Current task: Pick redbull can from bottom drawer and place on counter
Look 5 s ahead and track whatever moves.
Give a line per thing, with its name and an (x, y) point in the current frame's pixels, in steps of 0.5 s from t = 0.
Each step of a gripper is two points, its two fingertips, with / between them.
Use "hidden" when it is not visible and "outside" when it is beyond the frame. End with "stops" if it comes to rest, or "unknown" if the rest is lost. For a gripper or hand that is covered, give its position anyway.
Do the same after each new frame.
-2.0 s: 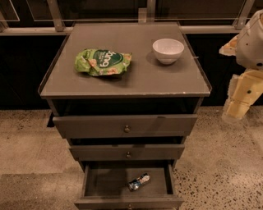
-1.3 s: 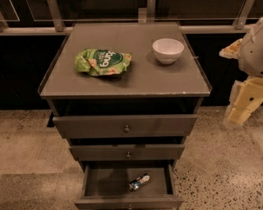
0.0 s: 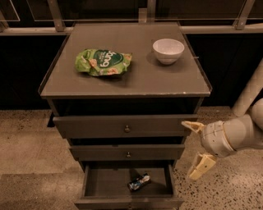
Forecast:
robot gripper: (182, 123)/(190, 178) (182, 131)/(184, 187) (177, 150)/(171, 201) (175, 154)/(169, 203) (170, 168)/(166, 208) (168, 171)/(165, 208) (167, 173)/(161, 208) (164, 171)/(157, 208) (162, 169)/(153, 208) (159, 169)/(151, 208) (159, 170)/(151, 208)

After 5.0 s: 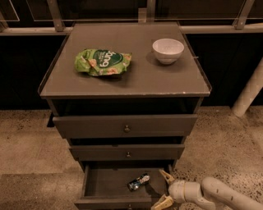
robot gripper: (159, 170)/(151, 208) (158, 165)/(149, 202) (157, 164)/(148, 200) (152, 164)/(145, 197) (151, 162)/(143, 194) (151, 160)/(142, 191) (151, 160)/(142, 191) (148, 160)/(140, 190) (146, 160)/(138, 190) stops

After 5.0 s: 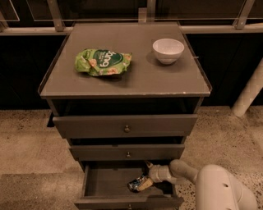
crumpled Red Bull can: (139, 182) (139, 182) (139, 182) (139, 181) (139, 181) (137, 179) (137, 178) (138, 178) (143, 178) (148, 179) (157, 182)
robot gripper: (145, 160)/(137, 190) (145, 161)/(137, 191) (145, 162)/(137, 193) (142, 166)/(136, 189) (139, 169)/(136, 186) (138, 172)/(136, 182) (138, 173)/(136, 181) (140, 173)/(137, 181) (144, 174)/(142, 181) (150, 175)/(148, 183) (161, 178)/(158, 187)

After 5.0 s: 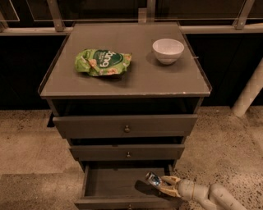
crumpled Red Bull can: (157, 182) (155, 180) (152, 176) (148, 169) (144, 163) (146, 155) (150, 138) (150, 128) (151, 127) (157, 116) (165, 100)
robot gripper: (161, 178)/(158, 187) (159, 175)/(156, 186) (155, 170)/(153, 182) (151, 163)/(149, 176) (147, 156)/(145, 170) (150, 148)/(148, 162) (153, 132)/(152, 146) (154, 121)/(153, 135) (155, 119)/(154, 135) (160, 108)/(161, 124) (168, 90)/(169, 108)

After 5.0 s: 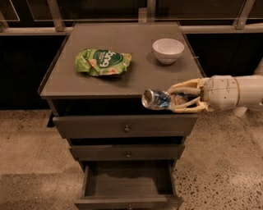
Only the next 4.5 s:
crumpled Red Bull can: (165, 100) (164, 95) (166, 82) (164, 75) (157, 73) (156, 72) (155, 71) (154, 73) (153, 75) (153, 76)
robot gripper: (168, 90)/(169, 108) (166, 85)/(168, 102) (167, 73)/(170, 90) (166, 65)/(168, 82) (160, 64)/(161, 80) (159, 64)/(160, 79) (157, 63)/(159, 77) (159, 56)/(161, 83) (160, 50)/(164, 88) (162, 46)/(166, 92)

